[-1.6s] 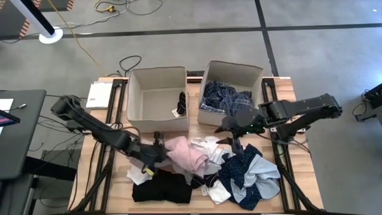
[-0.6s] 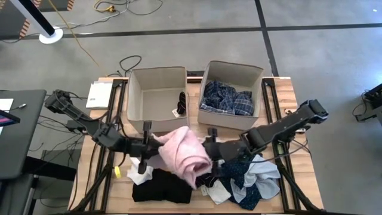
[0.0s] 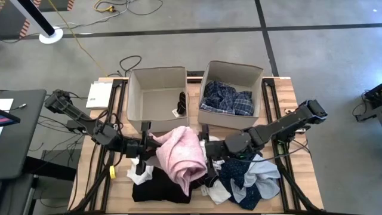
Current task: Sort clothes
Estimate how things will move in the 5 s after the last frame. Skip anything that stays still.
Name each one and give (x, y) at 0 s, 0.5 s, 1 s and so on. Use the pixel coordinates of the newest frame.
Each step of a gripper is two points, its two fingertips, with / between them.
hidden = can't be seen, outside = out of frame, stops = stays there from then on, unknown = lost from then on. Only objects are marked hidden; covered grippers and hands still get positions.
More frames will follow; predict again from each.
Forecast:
pink garment: (181, 157) (182, 159) (185, 156) (199, 128) (212, 101) (223, 81) (223, 91) (223, 98) stops
gray fabric bin: (230, 96) (230, 96) (230, 96) (230, 96) (230, 96) (230, 96) (230, 96) (229, 98) (227, 102) stops
robot's left gripper: (169, 148)/(168, 150) (177, 152)/(177, 153) (177, 150)/(176, 158) (167, 138)/(166, 151) (163, 141)/(162, 154) (162, 146)/(159, 159) (161, 148)/(158, 161) (160, 150)/(157, 163) (157, 155)/(153, 168) (153, 162)/(148, 174) (155, 183)/(147, 194)
robot's right gripper: (186, 164)/(184, 144) (175, 162)/(173, 141) (174, 156)/(174, 150) (185, 139)/(185, 134) (213, 86)/(217, 82) (232, 80)/(236, 77) (234, 91)/(237, 89) (231, 104)/(236, 100) (231, 108)/(236, 104) (231, 102)/(239, 95) (230, 99)/(236, 90)

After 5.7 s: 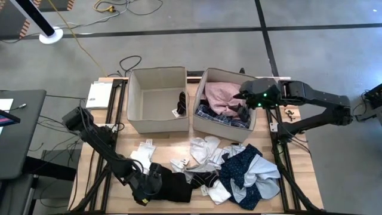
black garment: (164, 187) (167, 185) (172, 174) (175, 162) (179, 160) (181, 159) (181, 152) (180, 145) (181, 141) (182, 135) (193, 115)
white sock: (141, 162) (142, 160) (145, 158) (148, 157) stops
robot's left gripper: (164, 180)/(159, 195) (163, 182)/(162, 186) (166, 179)/(164, 183) (164, 155)/(164, 159) (170, 161)/(169, 166) (177, 146)/(176, 151) (179, 137)/(179, 142) (187, 140)/(186, 144) (186, 142)/(186, 146) (186, 137)/(185, 146) (182, 120)/(184, 136)
robot's right gripper: (228, 109)/(232, 99) (226, 114)/(230, 103) (226, 121)/(229, 109) (224, 136)/(225, 122) (200, 153)/(198, 136) (194, 171)/(189, 153) (194, 172)/(188, 149) (185, 163)/(182, 140) (180, 149)/(180, 129) (180, 138)/(180, 135) (190, 118)/(191, 116)

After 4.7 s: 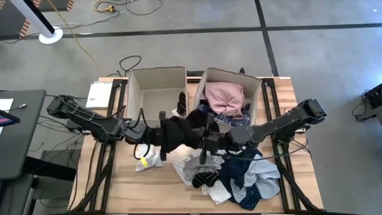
pink garment: (224, 99) (224, 99) (224, 99) (223, 100) (222, 102) hidden (226, 110) stops
black garment: (184, 130) (199, 106) (215, 84) (228, 99) (230, 103) (229, 106) stops
gray fabric bin: (226, 105) (226, 105) (226, 105) (226, 105) (227, 105) (230, 108) (233, 111) stops
robot's left gripper: (185, 127)/(185, 142) (177, 117)/(180, 133) (169, 133)/(168, 148) (167, 140)/(165, 155) (163, 146)/(161, 161) (162, 148)/(159, 164) (163, 149)/(159, 164) (163, 148)/(160, 164) (163, 149)/(160, 164) (174, 164)/(169, 178) (191, 165)/(187, 179)
robot's right gripper: (183, 132)/(183, 129) (196, 107)/(198, 105) (214, 81)/(215, 80) (222, 90)/(224, 89) (219, 102)/(220, 101) (220, 105)/(221, 103) (219, 104)/(225, 96) (221, 105)/(226, 95) (223, 134)/(223, 121) (224, 169)/(221, 155) (223, 194)/(219, 179)

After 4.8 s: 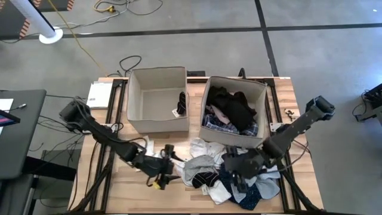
black striped garment: (205, 180) (205, 180) (205, 180) (207, 180) (209, 176) (208, 173) (206, 168) (202, 159) (199, 151) (202, 133) (213, 111)
robot's left gripper: (185, 162)/(181, 177) (199, 167)/(194, 181) (206, 170)/(203, 180) (205, 177)/(205, 177) (205, 171)/(205, 172) (200, 166)/(200, 166) (200, 164)/(200, 164) (198, 162)/(198, 162) (196, 155)/(195, 158) (166, 139)/(165, 150) (149, 149)/(148, 160)
robot's right gripper: (224, 185)/(220, 171) (221, 199)/(218, 184) (218, 200)/(215, 186) (217, 199)/(214, 184) (213, 189)/(212, 175) (206, 170)/(209, 155) (202, 171)/(203, 156) (200, 164)/(201, 155) (199, 155)/(200, 155) (204, 131)/(204, 131) (220, 109)/(220, 109)

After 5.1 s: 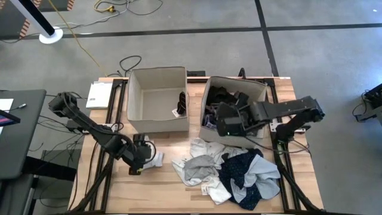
black striped garment: (215, 109) (218, 109) (222, 107) (226, 106) (233, 107) (238, 108) stops
white sock: (149, 157) (149, 157) (150, 157) (157, 157) (160, 156) (163, 150) (167, 144) (170, 144) (174, 144) (175, 144) (177, 144)
white sock: (145, 150) (145, 150) (147, 152) (161, 154) (168, 154) stops
robot's left gripper: (148, 151)/(146, 163) (149, 154)/(148, 162) (149, 159)/(149, 159) (152, 159)/(152, 159) (154, 152)/(154, 152) (156, 142)/(156, 142) (160, 139)/(160, 139) (165, 140)/(165, 140) (168, 138)/(168, 138) (168, 137)/(168, 137) (159, 130)/(160, 136)
robot's right gripper: (223, 107)/(224, 107) (230, 104)/(231, 103) (238, 104)/(238, 104) (238, 113)/(238, 112) (238, 114)/(241, 111) (230, 112)/(234, 104) (209, 137)/(209, 124) (186, 149)/(185, 136) (174, 154)/(172, 142) (170, 149)/(170, 149) (175, 152)/(175, 152)

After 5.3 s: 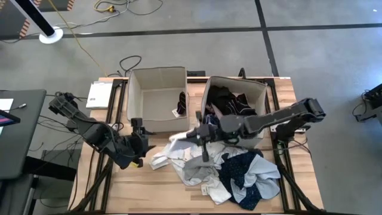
white sock: (181, 142) (180, 116) (172, 106) (168, 106) (173, 108) (175, 109) (177, 108) (179, 108) stops
robot's left gripper: (156, 135)/(156, 146) (153, 150)/(152, 160) (152, 158)/(151, 167) (151, 161)/(150, 171) stops
robot's right gripper: (179, 140)/(179, 140) (177, 110)/(177, 109) (171, 99)/(171, 99) (160, 92)/(160, 92) (166, 100)/(166, 98) (170, 108)/(171, 102) (173, 104)/(175, 94) (184, 108)/(186, 99) (179, 108)/(180, 99) (188, 156)/(184, 146) (192, 184)/(187, 174)

